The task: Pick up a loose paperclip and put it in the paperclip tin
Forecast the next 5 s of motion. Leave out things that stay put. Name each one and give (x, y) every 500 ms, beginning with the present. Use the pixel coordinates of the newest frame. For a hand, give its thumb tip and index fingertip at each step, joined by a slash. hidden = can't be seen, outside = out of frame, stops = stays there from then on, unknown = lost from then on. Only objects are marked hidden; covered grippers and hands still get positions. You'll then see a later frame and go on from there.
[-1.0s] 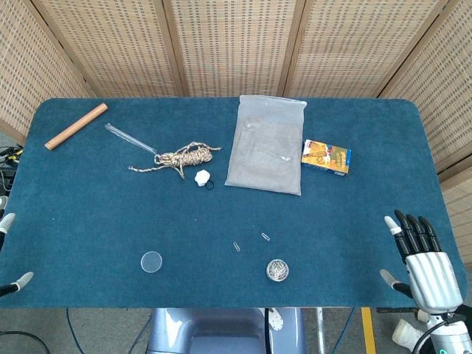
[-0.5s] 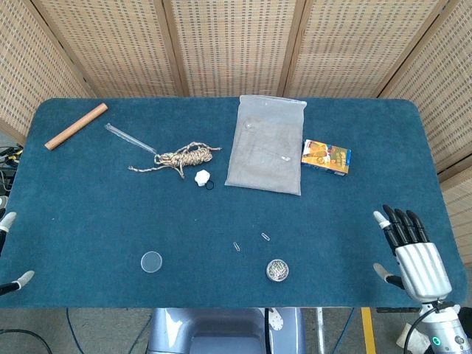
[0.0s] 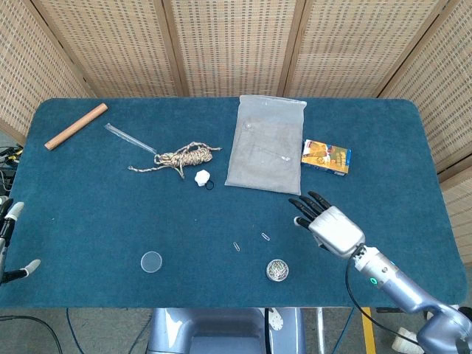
silver paperclip: (265, 237) hidden hidden hidden hidden (277, 227) hidden hidden hidden hidden hidden
right robot hand: (313, 236)/(296, 221) (264, 241)/(258, 238) (256, 243)/(248, 238) (262, 240)/(257, 238) (277, 232)/(271, 226) (278, 227)/(269, 220) (275, 226)/(265, 217) (275, 229)/(264, 220) (275, 229)/(266, 222) (275, 228)/(268, 222) (274, 227)/(271, 225)

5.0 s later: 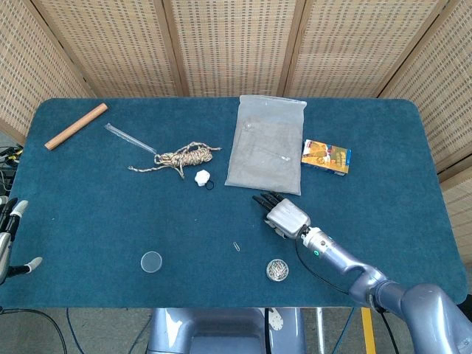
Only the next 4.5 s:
right robot hand: (274, 227)/(271, 225) (274, 227)/(271, 225) (273, 226)/(270, 224) (260, 226)/(258, 224) (255, 257)/(253, 254) (261, 267)/(259, 264) (266, 273)/(264, 270) (268, 271)/(265, 268) (268, 271)/(254, 263) (275, 253)/(257, 243)

